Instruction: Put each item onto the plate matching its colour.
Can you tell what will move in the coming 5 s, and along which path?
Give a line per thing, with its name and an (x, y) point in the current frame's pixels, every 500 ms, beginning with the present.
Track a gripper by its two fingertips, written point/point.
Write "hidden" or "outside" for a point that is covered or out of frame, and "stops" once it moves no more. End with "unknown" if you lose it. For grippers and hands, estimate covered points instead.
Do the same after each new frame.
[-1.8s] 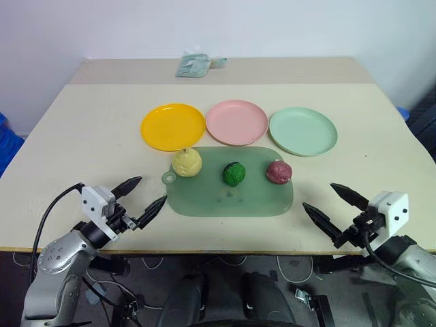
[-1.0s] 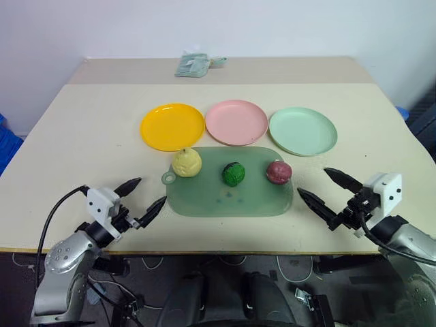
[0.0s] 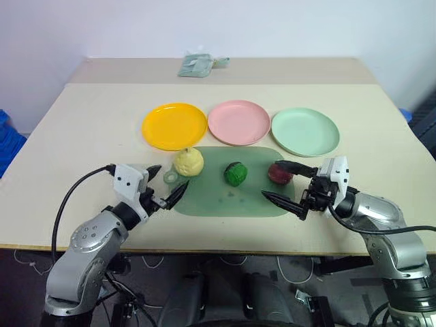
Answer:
yellow pear: (189, 162) (188, 160) (188, 157) (199, 151) (203, 146) stops
left gripper: (162, 166)/(189, 180) (167, 155)/(187, 164) (172, 144)/(185, 149) (178, 149)/(183, 151) (181, 148)/(191, 151) (168, 122)/(192, 130) (178, 122)/(199, 129) (196, 129)/(207, 134) (185, 127)/(207, 137) (183, 130)/(207, 143) (185, 135)/(206, 149)
right gripper: (275, 161)/(261, 191) (274, 160)/(260, 189) (274, 158)/(258, 187) (273, 157)/(258, 186) (274, 156)/(258, 185) (275, 154)/(258, 183) (275, 151)/(258, 180) (276, 148)/(258, 176) (269, 144)/(252, 172) (265, 143)/(248, 171) (263, 142)/(246, 170)

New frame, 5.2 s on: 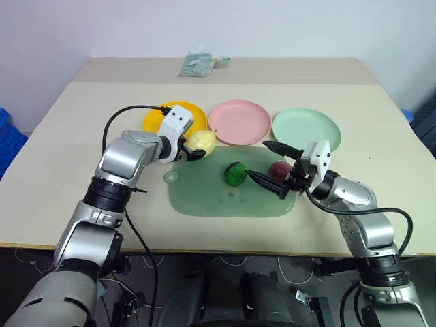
yellow pear: (201, 144) (202, 140) (171, 117) (168, 122) (165, 124) (162, 125) stops
green cabbage: (236, 174) (236, 174) (236, 174) (236, 174) (236, 174) (234, 174) (227, 171) (221, 168) stops
dark red round fruit: (281, 173) (281, 173) (281, 173) (281, 173) (281, 173) (279, 172) (279, 168) (283, 164) (283, 164) (283, 164) hidden
left gripper: (185, 137)/(206, 151) (189, 133)/(206, 144) (161, 117)/(177, 123) (157, 118)/(184, 123) (178, 126)/(201, 142) (191, 145)/(208, 170) (176, 156)/(191, 184) (170, 161)/(186, 193) (166, 166)/(182, 197) (163, 170)/(180, 201) (163, 175)/(180, 205)
right gripper: (262, 142)/(245, 170) (263, 142)/(246, 171) (264, 142)/(247, 170) (264, 141)/(247, 168) (271, 146)/(252, 174) (269, 147)/(249, 175) (249, 156)/(238, 173) (234, 168)/(232, 172) (233, 155)/(222, 172) (220, 156)/(214, 178) (217, 153)/(212, 178)

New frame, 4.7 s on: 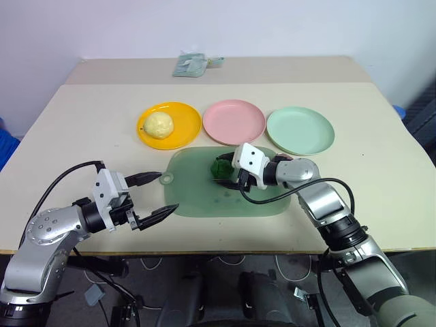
green cabbage: (222, 168) (223, 168) (230, 147) (243, 110) (287, 111) (297, 131) stops
dark red round fruit: (283, 164) hidden hidden (281, 164) (278, 164) (279, 164) (280, 164) (280, 163) (269, 143) (244, 120) (227, 123)
left gripper: (163, 174)/(179, 204) (162, 175)/(180, 206) (162, 177)/(180, 208) (162, 179)/(180, 209) (161, 178)/(179, 207) (164, 174)/(181, 204) (170, 170)/(186, 200) (175, 170)/(189, 201) (174, 164)/(191, 194) (166, 150)/(189, 173) (161, 154)/(187, 173)
right gripper: (216, 157)/(213, 180) (217, 150)/(212, 177) (227, 129)/(218, 154) (243, 99)/(230, 116) (288, 102)/(271, 115) (299, 119)/(280, 132) (295, 132)/(274, 146) (281, 152)/(264, 166) (270, 137)/(255, 149) (251, 114)/(234, 124) (265, 117)/(246, 131)

